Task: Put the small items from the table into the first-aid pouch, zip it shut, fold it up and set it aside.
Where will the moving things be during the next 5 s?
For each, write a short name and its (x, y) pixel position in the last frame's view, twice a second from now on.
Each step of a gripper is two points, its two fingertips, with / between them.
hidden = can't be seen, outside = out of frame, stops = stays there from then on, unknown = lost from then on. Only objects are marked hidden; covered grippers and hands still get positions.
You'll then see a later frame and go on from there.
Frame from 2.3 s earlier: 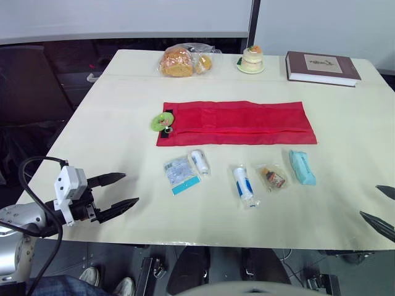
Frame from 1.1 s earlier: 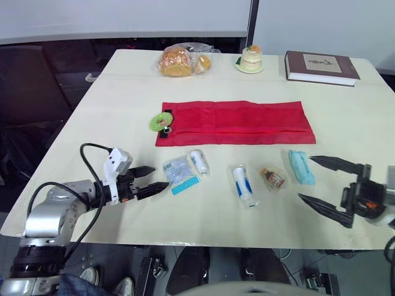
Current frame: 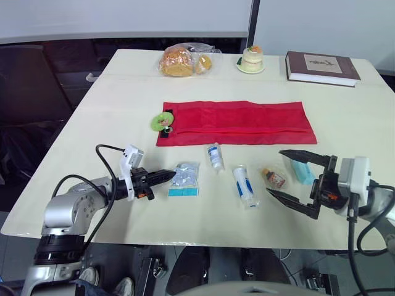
red first-aid pouch: (235, 123) (235, 123) (235, 123) (235, 123) (235, 123) (235, 123) (235, 123) (236, 122) (247, 121) (267, 124) (273, 126)
clear packet with blue header: (185, 179) (212, 153) (229, 141) (237, 139) (243, 140) (248, 143) (250, 143) (252, 142) (250, 144) (246, 141) (236, 146)
left gripper: (175, 172)/(176, 174) (206, 142)/(207, 144) (224, 128)/(225, 130) (229, 125)/(229, 127) (211, 122)/(216, 128) (180, 119)/(195, 131) (170, 119)/(187, 133) (180, 120)/(187, 127) (199, 121)/(201, 123) (222, 126)/(223, 128) (228, 127)/(229, 129)
right gripper: (279, 152)/(266, 189) (258, 146)/(241, 166) (237, 141)/(229, 148) (231, 138)/(230, 139) (236, 138)/(235, 140) (241, 141)/(240, 142) (243, 141)/(242, 142) (245, 139)/(244, 141) (244, 141)/(243, 142) (240, 137)/(239, 138) (231, 143)/(230, 144)

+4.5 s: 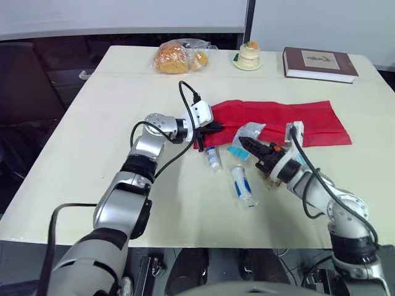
red first-aid pouch: (267, 124) (273, 126) (276, 127) (275, 126) (272, 126) (272, 127) (267, 126) (274, 126) (278, 127) stops
clear packet with blue header: (246, 141) (236, 146) (231, 146) (230, 138) (228, 134) (228, 136) (225, 133) (231, 137) (235, 141) (239, 146) (241, 149)
left gripper: (222, 126)/(223, 128) (228, 127)/(229, 129) (232, 128)/(232, 129) (230, 126)/(231, 128) (227, 125)/(228, 127) (227, 126)/(228, 128) (223, 125)/(223, 126) (230, 126)/(231, 128) (235, 128)/(236, 130) stops
right gripper: (240, 137)/(239, 138) (231, 143)/(230, 144) (227, 142)/(225, 143) (228, 133)/(227, 135) (227, 129)/(226, 130) (226, 130)/(225, 132) (223, 128)/(222, 129) (229, 129)/(228, 131) (233, 131)/(232, 133) (238, 138)/(237, 139) (241, 141)/(239, 143)

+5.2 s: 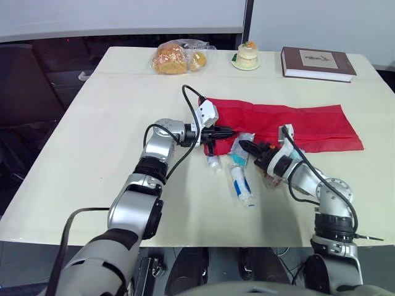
red first-aid pouch: (279, 127) (278, 125) (277, 123) (280, 127) (281, 129) (283, 130) (283, 131) (285, 132) (286, 134) (286, 134) (273, 133)
clear packet with blue header: (241, 149) (242, 143) (243, 138) (246, 140) (246, 147) (246, 151) (244, 150) (239, 144) (239, 143) (235, 142) (221, 136)
short wrapped bandage roll: (213, 159) (212, 158) (211, 157) (210, 158) (208, 159) (207, 160) (207, 160) (207, 160) (205, 159) (205, 159) (199, 159)
left gripper: (236, 131)/(236, 133) (238, 131)/(238, 132) (241, 130)/(241, 132) (242, 132)/(242, 134) (241, 135)/(241, 136) (242, 138)/(242, 139) (242, 139)/(242, 141) (243, 142)/(243, 144) (242, 141)/(242, 142) (242, 141)/(242, 143) (226, 139)/(226, 141)
right gripper: (240, 141)/(239, 142) (242, 134)/(241, 136) (245, 127)/(242, 129) (250, 129)/(247, 131) (266, 141)/(264, 143) (256, 153)/(255, 154) (247, 151)/(246, 153) (244, 143)/(243, 145) (251, 142)/(250, 144) (237, 147)/(236, 149) (269, 149)/(260, 158)

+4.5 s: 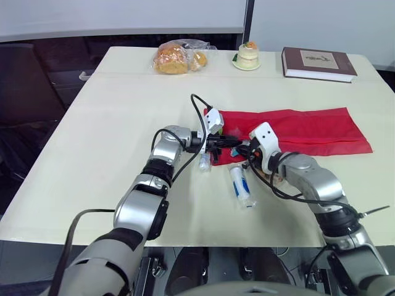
red first-aid pouch: (286, 134) (273, 133) (259, 132) (246, 131) (244, 131) (245, 132) (245, 131) (236, 127) (215, 123) (207, 123) (207, 123)
clear packet with blue header: (235, 142) (221, 136) (206, 131) (191, 125) (189, 125) (191, 126) hidden (180, 117) (160, 114) (151, 115) (152, 117)
short wrapped bandage roll: (205, 159) (199, 159) (193, 158) (188, 158) (191, 158) stops
left gripper: (242, 141)/(242, 143) (226, 139)/(226, 141) (210, 137)/(210, 139) (194, 134)/(194, 137) (186, 121)/(193, 141) (218, 119)/(224, 140) (228, 124)/(235, 138) (221, 127)/(223, 129) (199, 124)/(201, 126) (193, 125)/(194, 127) (196, 128)/(197, 129)
right gripper: (237, 147)/(236, 149) (269, 149)/(260, 158) (300, 152)/(285, 166) (332, 154)/(309, 175) (341, 152)/(318, 175) (328, 143)/(304, 167) (324, 141)/(297, 164) (317, 143)/(293, 170) (299, 147)/(282, 183) (291, 139)/(276, 173) (210, 141)/(199, 170)

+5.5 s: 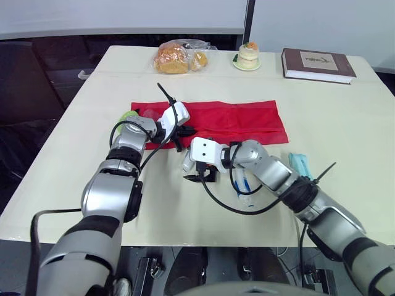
red first-aid pouch: (207, 125) (207, 125) (209, 125) (211, 126) (214, 127) (216, 128) (218, 128) (220, 128) (223, 128) stops
clear packet with blue header: (152, 120) (152, 120) (154, 120) (157, 121) (160, 122) (162, 123) (164, 123) (166, 123) (168, 124) stops
short wrapped bandage roll: (190, 158) (188, 158) (226, 143) (243, 147) (259, 150) (275, 154) stops
left gripper: (196, 130)/(197, 132) (196, 130)/(197, 132) (199, 131)/(200, 133) (202, 132)/(203, 134) (205, 133)/(206, 135) (207, 134)/(209, 136) (209, 134)/(210, 136) (212, 134)/(213, 136) (215, 134)/(216, 136) stops
right gripper: (193, 147)/(183, 177) (186, 157)/(183, 164) (220, 142)/(218, 146) (237, 141)/(232, 152) (254, 141)/(246, 158) (272, 140)/(260, 163) (317, 140)/(310, 174) (315, 156)/(307, 191) (272, 173)/(256, 199) (257, 182)/(243, 198) (252, 186)/(248, 191)

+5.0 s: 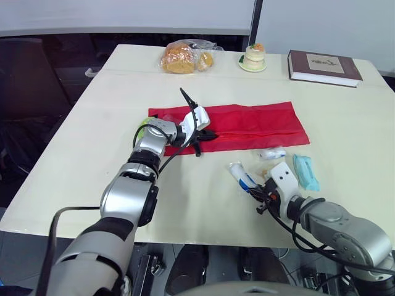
red first-aid pouch: (225, 128) (226, 128) (234, 130) (238, 133) stops
clear packet with blue header: (170, 124) (171, 124) (178, 126) hidden hidden hidden hidden hidden hidden hidden (181, 128)
long white and blue bandage roll: (245, 180) (243, 157) (242, 154) (237, 137) (233, 130) stops
left gripper: (217, 134)/(218, 136) (218, 135)/(220, 137) (227, 136)/(228, 138) (233, 137)/(233, 139) (232, 139)/(233, 141) (231, 140)/(232, 142) (231, 140)/(231, 141) (231, 139)/(231, 141) (230, 138)/(231, 140) stops
right gripper: (252, 186)/(248, 191) (250, 166)/(246, 170) (249, 160)/(244, 164) (240, 141)/(236, 145) (237, 137)/(233, 141) (242, 132)/(233, 141) (265, 132)/(252, 147) (298, 135)/(283, 157) (331, 139)/(314, 167) (338, 142)/(321, 171) (328, 145)/(312, 171)

